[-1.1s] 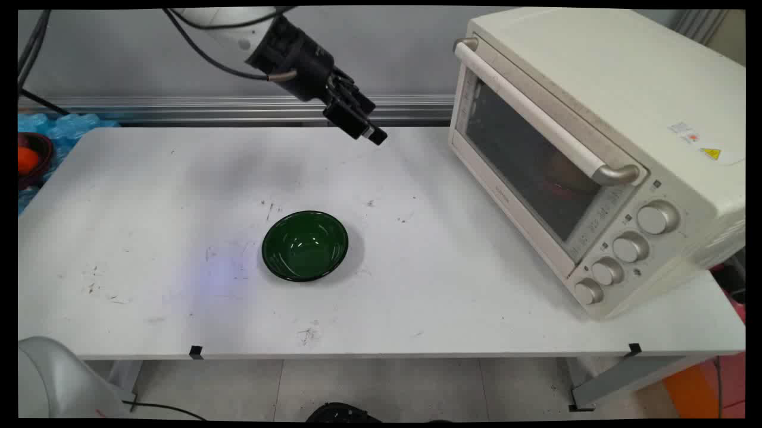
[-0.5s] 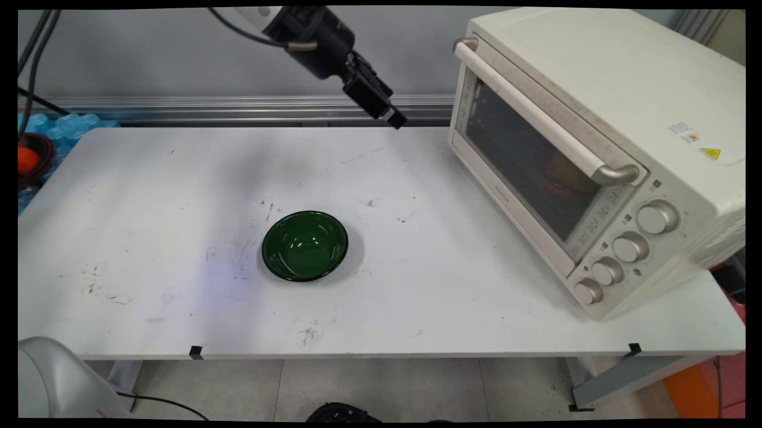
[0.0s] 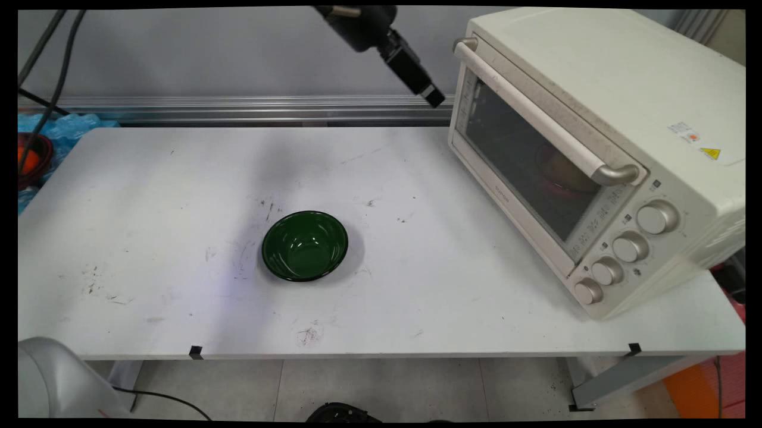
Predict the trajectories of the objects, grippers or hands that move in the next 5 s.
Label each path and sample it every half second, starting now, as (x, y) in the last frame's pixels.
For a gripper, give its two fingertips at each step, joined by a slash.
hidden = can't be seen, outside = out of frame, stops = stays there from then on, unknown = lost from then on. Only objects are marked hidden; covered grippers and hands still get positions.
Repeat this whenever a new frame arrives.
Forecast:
oven door with handle: (538, 155) (538, 155) (538, 155) (538, 155) (538, 155) (538, 155) (538, 155) (537, 155) (532, 155) (524, 157) (516, 161)
black robot gripper: (437, 105)/(441, 100) (476, 104)/(479, 99) (515, 103)/(518, 98) (552, 103)/(555, 98) (559, 109)/(560, 104) (566, 115)/(564, 111) (568, 121)/(566, 118) (566, 127)/(563, 123) (559, 133)/(556, 130) (543, 142)/(540, 139) (526, 154)/(524, 151)

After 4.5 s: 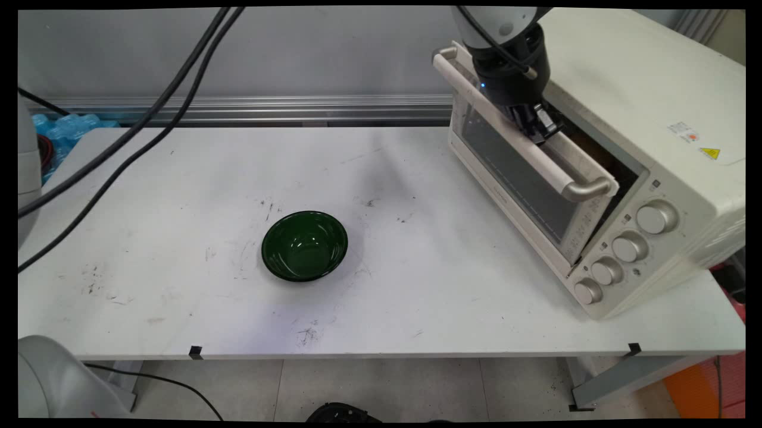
oven door with handle: (524, 157) (515, 161) (506, 165) (499, 170) (491, 175) (482, 182) (475, 189) (469, 197) (464, 205) (462, 213) (461, 215)
black robot gripper: (542, 143)/(539, 139) (525, 155)/(523, 152) (508, 168)/(506, 164) (497, 176)/(495, 173) (483, 184)/(481, 180) (468, 191)/(466, 188) (453, 201)/(451, 197) (439, 211)/(437, 208) (426, 221)/(424, 217) (416, 229)/(413, 224) (413, 229)/(409, 225)

